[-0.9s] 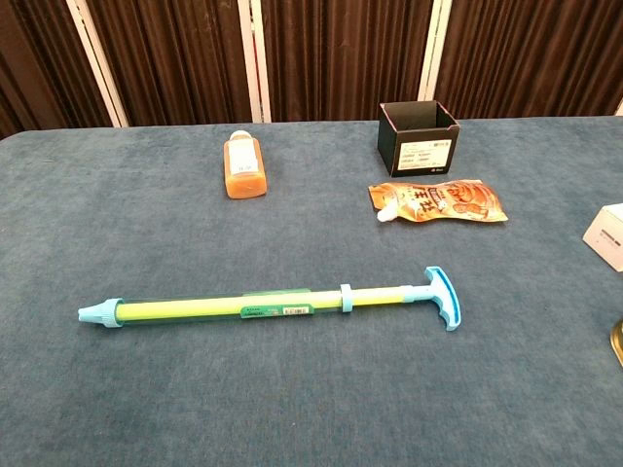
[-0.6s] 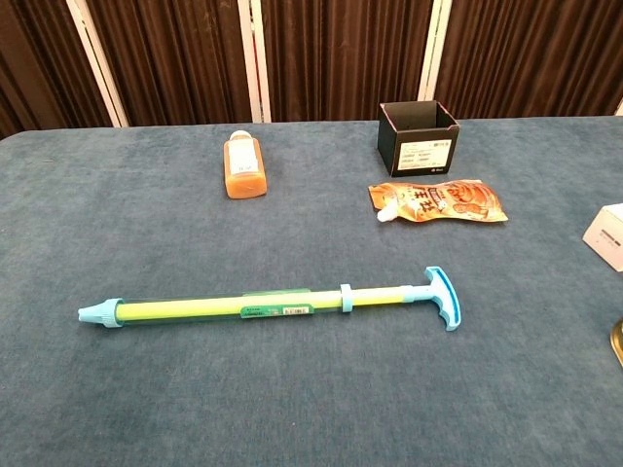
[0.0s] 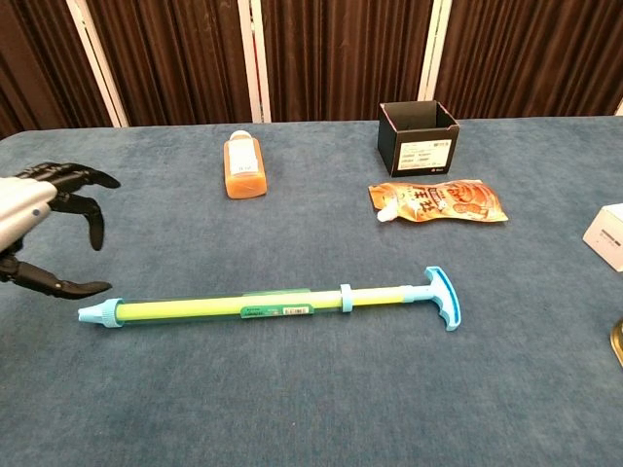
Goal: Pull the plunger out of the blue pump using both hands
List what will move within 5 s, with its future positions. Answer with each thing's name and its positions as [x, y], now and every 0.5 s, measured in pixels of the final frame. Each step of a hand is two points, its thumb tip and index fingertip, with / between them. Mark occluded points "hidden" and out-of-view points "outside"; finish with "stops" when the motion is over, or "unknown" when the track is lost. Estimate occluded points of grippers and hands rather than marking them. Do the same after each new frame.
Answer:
blue and green water pump: [273, 304] [273, 304] [273, 300] [265, 277] [283, 293] [289, 288] [308, 294] stops
left robot hand: [111, 285]/[97, 249] [151, 317]/[147, 282] [160, 320]/[152, 296] [169, 320]/[154, 300] [180, 328]/[166, 302] [183, 316]/[170, 290] [197, 315]/[184, 289] [194, 319]/[182, 295] [196, 323]/[184, 299] [200, 322]/[187, 299] [202, 319]/[188, 298]
right robot hand: outside outside outside outside [591, 311]/[536, 181] [542, 336]/[490, 223] [505, 333]/[458, 228] [503, 330]/[465, 246] [487, 325]/[456, 256] [469, 322]/[440, 259] [462, 322]/[436, 267]

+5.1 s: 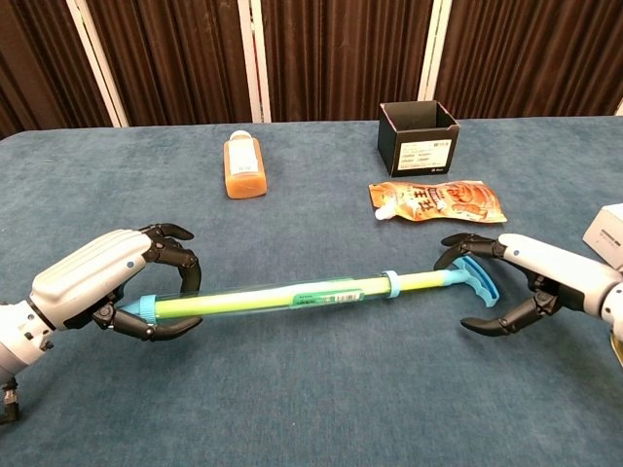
blue and green water pump: [307, 294] [307, 296] [310, 281] [314, 252] [318, 235] [326, 218] [329, 204] [334, 199] [344, 199] [356, 217] [370, 256]
left robot hand: [202, 318]/[189, 298] [194, 309]/[180, 290] [183, 298]/[170, 278] [169, 286]/[158, 261] [152, 281]/[143, 260] [129, 282]/[122, 263] [101, 285]/[97, 265] [86, 289]/[83, 269] [87, 290]/[84, 270] [84, 280]/[103, 258] [59, 290]/[63, 238]
right robot hand: [460, 322]/[435, 269] [452, 316]/[451, 285] [463, 294]/[474, 267] [492, 249]/[508, 217] [528, 213]/[547, 182] [563, 180]/[585, 148] [589, 150]/[613, 118] [603, 135]/[621, 103] [609, 134]/[621, 102] [611, 177]/[611, 136] [608, 201]/[586, 153]

